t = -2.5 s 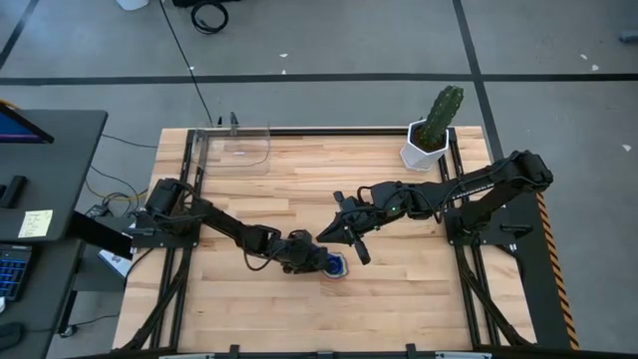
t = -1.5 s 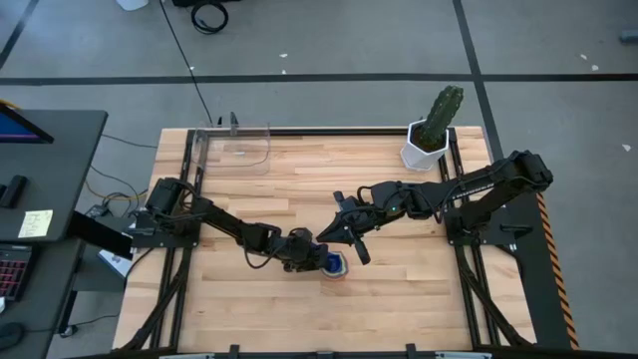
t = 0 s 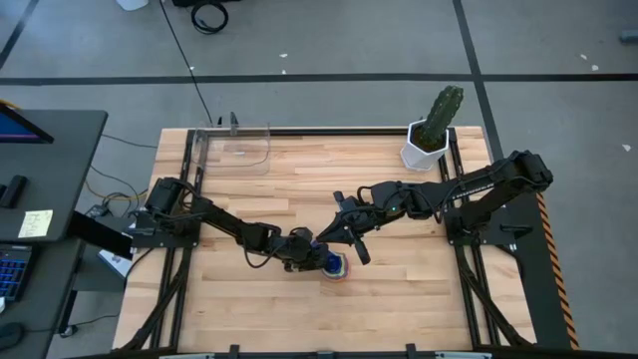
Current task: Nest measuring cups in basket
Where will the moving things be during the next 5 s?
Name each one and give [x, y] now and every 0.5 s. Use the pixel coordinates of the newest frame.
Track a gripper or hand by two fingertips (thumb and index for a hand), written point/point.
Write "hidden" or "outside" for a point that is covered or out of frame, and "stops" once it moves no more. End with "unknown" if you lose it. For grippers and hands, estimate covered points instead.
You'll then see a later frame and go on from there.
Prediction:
stack of colorful measuring cups: [329, 259] [329, 259] [330, 259] [331, 259] [332, 258] [333, 256] [334, 255] [334, 254] [334, 257] [319, 240] [301, 219]
robot's left gripper: [323, 267]/[330, 266] [322, 265]/[328, 264] [321, 264]/[327, 263] [321, 263]/[327, 262] [322, 261]/[328, 261] [323, 260]/[328, 260] [324, 258]/[329, 258] [324, 257]/[329, 256] [323, 259]/[327, 259] [311, 245]/[315, 246] [291, 224]/[296, 225]

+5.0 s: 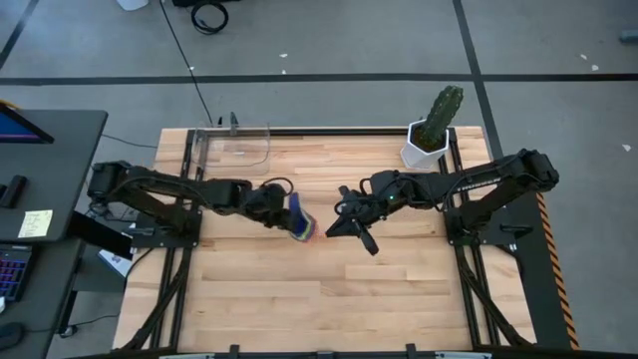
stack of colorful measuring cups: [301, 219] [286, 196] [269, 168] [250, 149] [234, 134] [232, 134] [231, 136] [230, 138] [234, 140] [237, 143] [240, 147]
robot's left gripper: [291, 224]/[296, 225] [277, 203]/[282, 203] [263, 176]/[267, 175] [243, 154]/[248, 152] [225, 141]/[229, 138] [226, 143]/[231, 140] [227, 142]/[230, 138] [224, 146]/[228, 142] [229, 146]/[233, 143] [239, 154]/[243, 151] [239, 162]/[243, 158]
robot's right gripper: [326, 236]/[326, 234] [324, 210]/[324, 208] [325, 194]/[325, 192] [327, 186]/[327, 185] [327, 186]/[327, 185] [331, 175]/[331, 173] stops

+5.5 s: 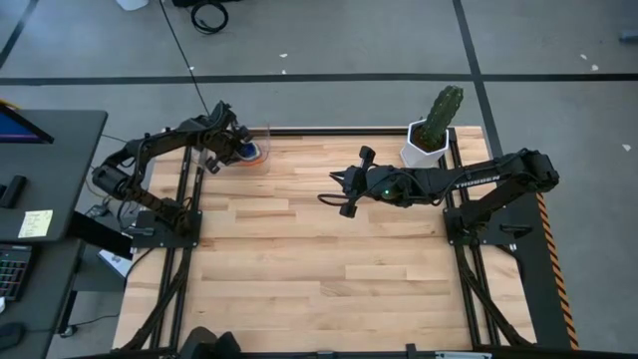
robot's left gripper: [240, 162]/[243, 158] [240, 161]/[244, 157] [246, 156]/[250, 153] [246, 158]/[249, 154] [244, 159]/[251, 153] [239, 150]/[246, 144] [237, 137]/[243, 133] [234, 134]/[240, 135] [231, 137]/[236, 141] [205, 159]/[207, 166] [185, 174]/[187, 183]
robot's right gripper: [331, 174]/[331, 173] [331, 173]/[331, 172] [331, 173]/[331, 172] [330, 175]/[330, 174] [330, 173]/[331, 172] [330, 173]/[331, 172] [330, 173]/[331, 172] [329, 171]/[330, 170] [348, 163]/[349, 161] [395, 171]/[395, 170] [420, 174]/[420, 172]

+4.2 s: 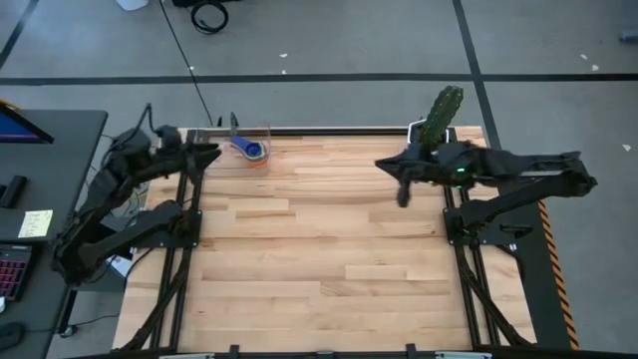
robot's left gripper: [223, 144]/[226, 149] [192, 171]/[194, 179] [186, 170]/[188, 179] [212, 163]/[213, 173] [232, 167]/[233, 175] [239, 175]/[238, 184] [244, 179]/[245, 188] stops
robot's right gripper: [371, 163]/[372, 161] [406, 174]/[406, 172] [425, 174]/[425, 173] [416, 183]/[416, 181] [423, 182]/[423, 181] [421, 184]/[421, 183] [406, 197]/[406, 196] [399, 203]/[400, 201] stops

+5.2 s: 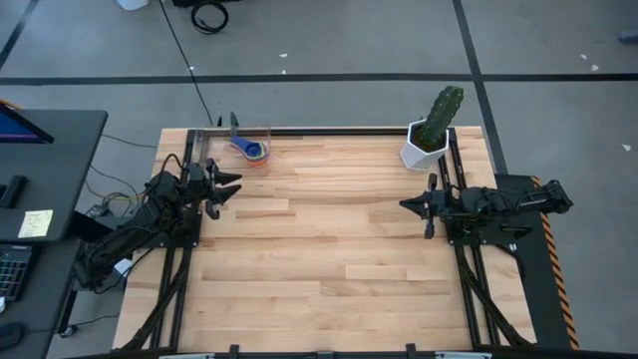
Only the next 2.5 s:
human hand: outside [0, 343]/[8, 339] [0, 327]/[11, 320] [0, 338]/[11, 333] [0, 341]/[8, 337] [0, 343]/[6, 339]

